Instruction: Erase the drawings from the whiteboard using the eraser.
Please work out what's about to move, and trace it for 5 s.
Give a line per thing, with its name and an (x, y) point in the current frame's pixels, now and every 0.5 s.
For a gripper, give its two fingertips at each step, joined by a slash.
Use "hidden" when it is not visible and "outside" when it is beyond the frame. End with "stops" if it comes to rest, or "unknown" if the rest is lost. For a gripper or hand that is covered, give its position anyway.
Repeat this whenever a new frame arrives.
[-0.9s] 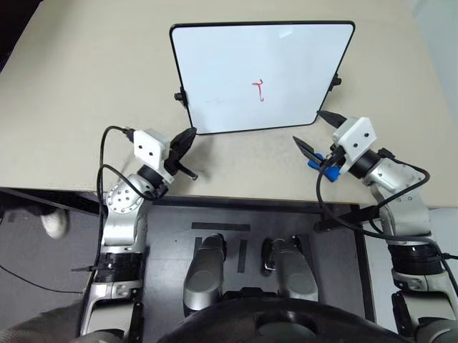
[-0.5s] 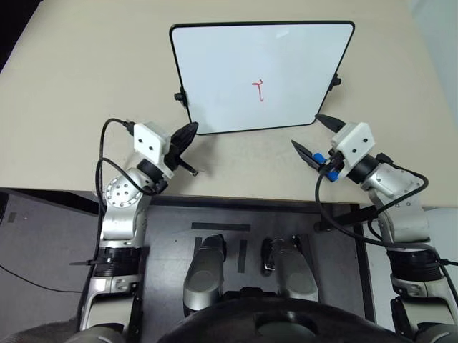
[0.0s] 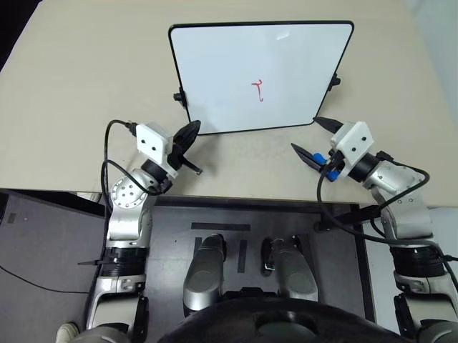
blue bone-shaped eraser: (324, 167) (324, 167) (326, 165) (327, 164) (317, 154) (292, 133) (266, 112) (270, 74) (255, 106) (261, 90) (258, 72)
left gripper: (198, 120)/(200, 122) (202, 126)/(204, 129) (208, 129)/(210, 131) (210, 129)/(213, 131) (210, 129)/(212, 131) (210, 128)/(212, 130) (209, 127)/(211, 129) (209, 126)/(211, 128) (209, 124)/(211, 126) stops
right gripper: (291, 143)/(313, 118) (291, 174)/(307, 150) (303, 180)/(319, 158) (314, 171)/(323, 160) (308, 155)/(313, 150) (285, 135)/(289, 130) (262, 116)/(265, 111) (265, 80)/(268, 74) (251, 110)/(253, 104) (258, 94)/(259, 88) (254, 77)/(255, 71)

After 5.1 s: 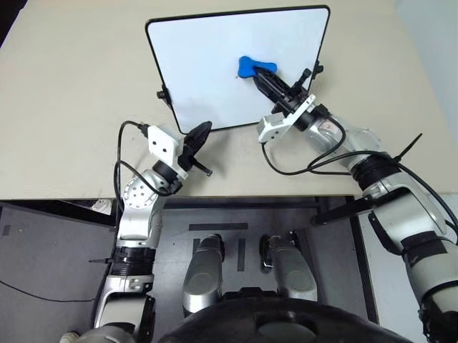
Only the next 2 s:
blue bone-shaped eraser: (257, 68) (249, 102) (289, 125) (313, 144) (318, 164)
right gripper: (253, 74)/(254, 67) (246, 106)/(248, 101) (284, 131)/(288, 125) (303, 149)/(313, 132) (302, 167)/(321, 134)

